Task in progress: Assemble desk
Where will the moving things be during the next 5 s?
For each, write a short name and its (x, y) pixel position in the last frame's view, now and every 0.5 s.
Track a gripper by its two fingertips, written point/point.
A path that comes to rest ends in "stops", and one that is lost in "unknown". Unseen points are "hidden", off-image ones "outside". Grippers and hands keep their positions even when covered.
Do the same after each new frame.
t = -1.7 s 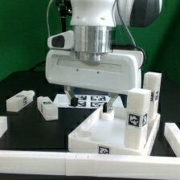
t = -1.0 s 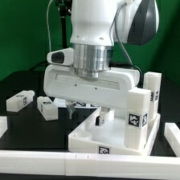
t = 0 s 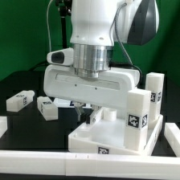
white desk top panel: (118, 131) (119, 131) (120, 130) (116, 129) (110, 127) (104, 127) (97, 127) (93, 127) (100, 132) (112, 137) (121, 139)
white desk leg: (154, 97) (146, 94) (139, 91) (132, 90) (125, 89) (108, 89) (74, 91) (58, 93) (63, 97) (71, 101) (78, 103)
white desk leg: (137, 120) (143, 116) (150, 113) (151, 108) (150, 103) (145, 99) (132, 94) (126, 93) hidden hidden hidden
white desk leg: (48, 108) (48, 108) (48, 108) (48, 108) (48, 108) (47, 108) (45, 108) (43, 108) stops
gripper: (85, 122)/(87, 123) (85, 122)/(87, 123) (84, 123)/(87, 123) (84, 124)/(86, 124) (86, 126)/(88, 125) (92, 129)/(93, 129) (97, 131)/(97, 130) (103, 133)/(102, 132) (112, 140)/(112, 139) (131, 147)/(131, 146) (135, 151)/(134, 150)

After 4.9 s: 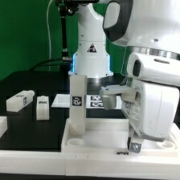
gripper: (134, 150)/(134, 149) (136, 150)/(136, 149) (133, 134)/(125, 124) (111, 122)/(106, 114) (97, 117)/(107, 112) (88, 112)/(112, 110) (46, 101)/(83, 101) (30, 101)/(68, 101) outside/(35, 97) outside/(34, 100) outside/(30, 98)

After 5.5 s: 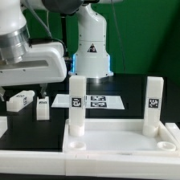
white desk leg: (77, 104) (77, 104) (77, 104) (77, 104) (78, 103) (80, 102) (82, 102) stops
white desk leg: (153, 105) (153, 105) (153, 105) (153, 105) (154, 105) (157, 106) stops
white desk leg: (43, 108) (43, 108) (43, 108) (43, 108) (43, 108) (42, 108) (40, 107) (38, 103) (32, 94) (28, 90) (24, 88)
gripper: (7, 100)/(37, 98) (18, 99)/(45, 97) (20, 104)/(46, 102) (22, 107)/(48, 106) (24, 108)/(49, 108) (27, 114)/(52, 114) (33, 114)/(44, 114) (31, 113)/(42, 112) (26, 92)/(38, 89) (20, 89)/(34, 87) (11, 84)/(26, 82)

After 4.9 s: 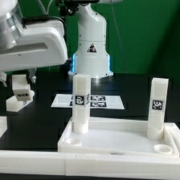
white desk leg: (22, 87) (32, 88) (42, 88) (78, 92) (91, 94) (111, 91) (133, 95) (156, 100) (165, 104) (168, 109) (168, 114)
gripper: (13, 84)/(28, 82) (26, 76)/(42, 74) (31, 72)/(48, 71) (65, 75)/(84, 74) (83, 65)/(102, 63) (103, 61)/(123, 58) (129, 64)/(149, 61) (138, 68)/(157, 65) (161, 76)/(178, 73) (163, 80)/outside (162, 85)/outside

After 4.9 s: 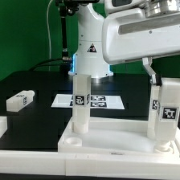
white desk leg: (168, 113) (168, 117) (168, 121) stops
gripper: (162, 84)/outside (162, 88)/outside (162, 94)/outside (163, 93)/outside (150, 92)/outside (150, 80)/outside (148, 81)/outside (141, 82)/outside (142, 85)/outside (145, 90)/outside (151, 99)/outside

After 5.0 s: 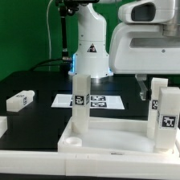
white desk top panel: (119, 139) (119, 139) (119, 139) (121, 139) (122, 140) stops
white desk leg: (168, 121) (168, 121) (169, 121) (170, 121) (172, 122) (171, 122) (171, 122) (171, 122) (171, 122) (172, 122) (173, 122)
gripper: (151, 99)/outside (162, 99)/(178, 99) (162, 99)/outside (165, 99)/outside (172, 99)/outside (164, 96)/outside (158, 98)/outside (160, 99)/outside (160, 102)/outside (168, 103)/outside (169, 103)/outside

